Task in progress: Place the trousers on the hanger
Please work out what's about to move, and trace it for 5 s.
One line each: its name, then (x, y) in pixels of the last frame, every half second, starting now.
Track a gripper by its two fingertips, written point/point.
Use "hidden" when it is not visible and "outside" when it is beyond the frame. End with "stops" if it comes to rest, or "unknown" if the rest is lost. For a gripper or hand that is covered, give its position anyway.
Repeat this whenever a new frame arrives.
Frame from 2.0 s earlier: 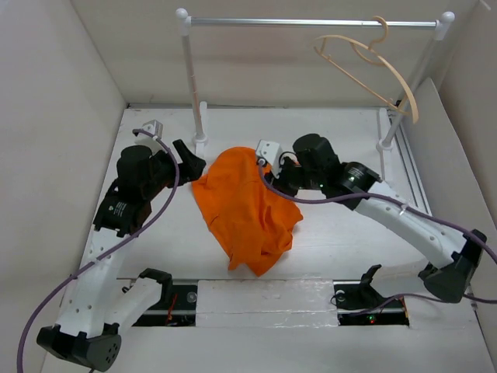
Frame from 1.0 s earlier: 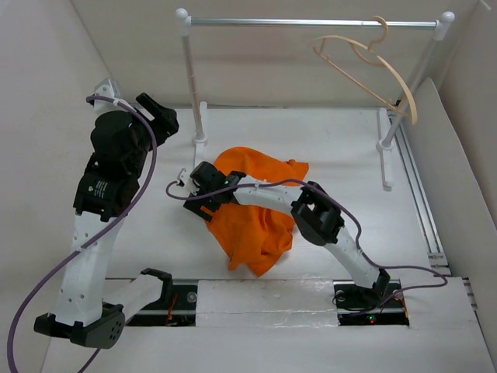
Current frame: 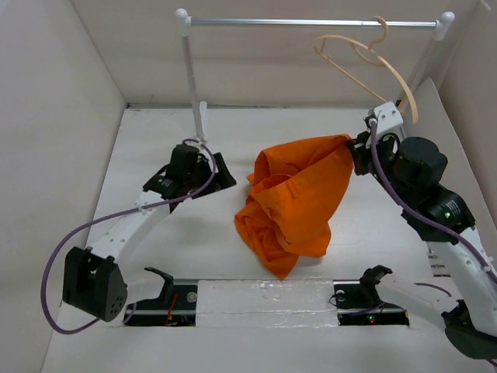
orange trousers: (294, 200) (292, 197) (267, 161) (266, 198) (266, 202) (266, 202) (266, 202) (266, 202) (265, 197) (251, 161) (245, 219)
robot's left gripper: (213, 189)/(236, 182) (249, 228)/(263, 227) (179, 155)/(182, 154) (135, 186)/(165, 168) (183, 183)/(207, 175) (194, 191)/(213, 185) (182, 191)/(203, 183) (174, 208)/(194, 197) (181, 190)/(183, 189) (108, 119)/(111, 117) (110, 144)/(114, 140)
robot's right gripper: (348, 139)/(348, 139) (359, 145)/(359, 145) (365, 137)/(365, 137) (356, 204)/(381, 201) (291, 208)/(306, 195) (295, 222)/(313, 213) (306, 192)/(326, 185) (298, 187)/(312, 180) (307, 176)/(307, 176) (361, 116)/(361, 116) (349, 178)/(349, 178)

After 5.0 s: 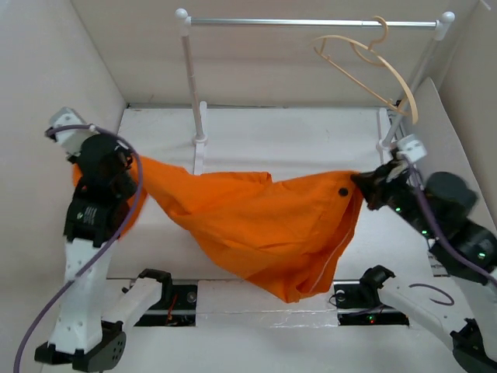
orange trousers: (243, 221) (273, 201) (265, 210) (264, 210) (252, 198) (246, 223) (245, 231) (245, 231) (252, 224) (259, 216) (270, 215)
robot's left gripper: (103, 142)/(109, 137) (133, 108)/(135, 106) (208, 165)/(231, 162) (236, 183)/(242, 183) (175, 119)/(177, 118) (140, 154)/(142, 153) (144, 165)/(146, 163) (150, 171)/(152, 169) (146, 163)/(148, 162) (127, 157)/(129, 155) (165, 182)/(182, 172)
robot's right gripper: (353, 172)/(353, 172) (356, 126)/(356, 126) (357, 214)/(357, 214) (366, 206)/(366, 206) (376, 185)/(376, 185) (339, 241)/(339, 240) (330, 202)/(353, 193) (335, 213)/(353, 214) (345, 196)/(345, 196) (372, 176)/(372, 176) (399, 165)/(416, 173)

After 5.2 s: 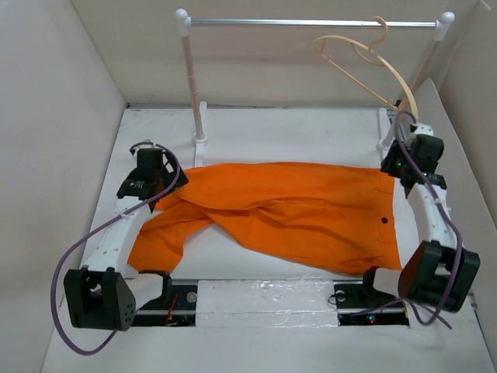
orange trousers: (276, 215) (276, 215) (275, 215) (268, 212) (261, 210) (260, 210) (260, 210) (260, 208) stops
robot's left gripper: (158, 192)/(182, 179) (137, 194)/(153, 176) (150, 191)/(152, 189) (123, 160)/(125, 158) (119, 113)/(133, 104) (158, 165)/(161, 164) (168, 222)/(183, 211) (164, 201)/(166, 199) (152, 187)/(165, 179) (157, 224)/(167, 209) (157, 221)/(158, 218)
robot's right gripper: (382, 162)/(391, 165) (295, 188)/(303, 183) (295, 193)/(305, 186) (304, 195)/(315, 188) (305, 183)/(318, 175) (288, 202)/(288, 202) (279, 219)/(288, 208) (307, 203)/(321, 198) (303, 183)/(319, 176) (292, 218)/(301, 210) (294, 219)/(303, 209)

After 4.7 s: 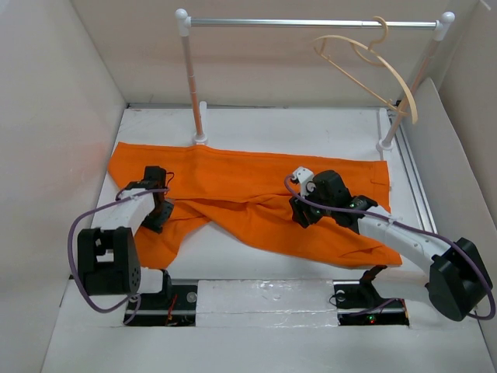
orange trousers: (260, 204) (260, 204) (246, 199) (250, 205) (252, 207) (256, 206) (276, 195) (280, 193) stops
robot's left gripper: (159, 230)/(166, 218) (152, 212)/(153, 210) (121, 170)/(123, 167) (125, 169)/(126, 166) (118, 190)/(134, 164) (138, 166)/(155, 150) (153, 169)/(172, 156) (192, 182)/(195, 181) (239, 221)/(248, 224) (244, 226)/(253, 229) (237, 217)/(239, 217)
robot's right gripper: (292, 218)/(302, 210) (296, 220)/(306, 211) (300, 221)/(312, 209) (326, 205)/(344, 198) (367, 194)/(386, 203) (360, 193)/(360, 193) (397, 150)/(410, 157) (350, 191)/(350, 191) (325, 211)/(330, 209) stops

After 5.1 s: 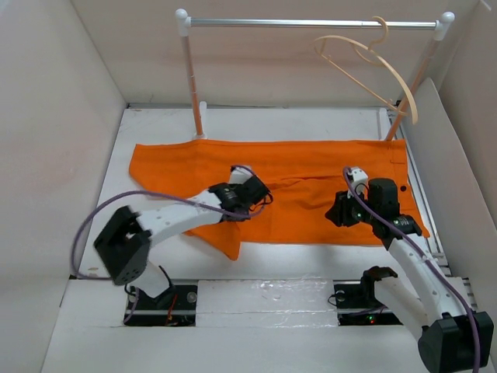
robot's left gripper: (234, 213)/(237, 213) (145, 185)/(148, 182) (125, 169)/(127, 167) (103, 162)/(105, 159) (126, 166)/(129, 164) (129, 166)/(132, 164) (83, 166)/(86, 164) (72, 175)/(75, 172) (131, 161)/(134, 159) (127, 134)/(129, 133) (129, 126)/(139, 121)
robot's right gripper: (325, 214)/(331, 212) (327, 218)/(334, 216) (329, 214)/(338, 212) (349, 204)/(364, 205) (405, 226)/(415, 237) (411, 235)/(420, 248) (422, 236)/(422, 236) (452, 219)/(452, 219) (442, 197)/(442, 197) (421, 160)/(421, 160) (408, 155)/(418, 164)

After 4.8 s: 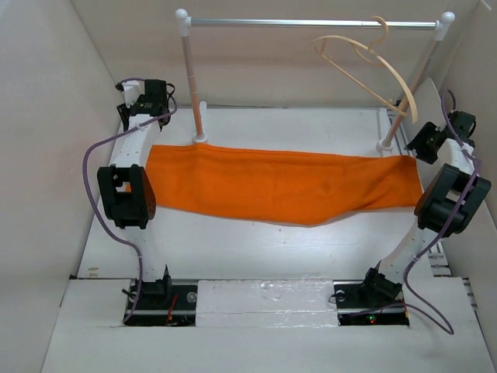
robot's left gripper: (127, 132)/(134, 128) (148, 168)/(166, 158) (167, 152)/(177, 147) (172, 154)/(177, 152) (172, 156)/(174, 155) (169, 158)/(176, 155) (173, 151)/(179, 149) (173, 151)/(175, 150) (167, 146)/(169, 145) stops
robot's right gripper: (407, 148)/(417, 156) (403, 185)/(403, 185) (335, 183)/(341, 183) (277, 156)/(283, 150) (276, 168)/(282, 162) (281, 164)/(281, 164) (280, 165)/(280, 165) (280, 164)/(280, 164) (279, 157)/(282, 154) (280, 166)/(286, 161) (283, 167)/(286, 164)

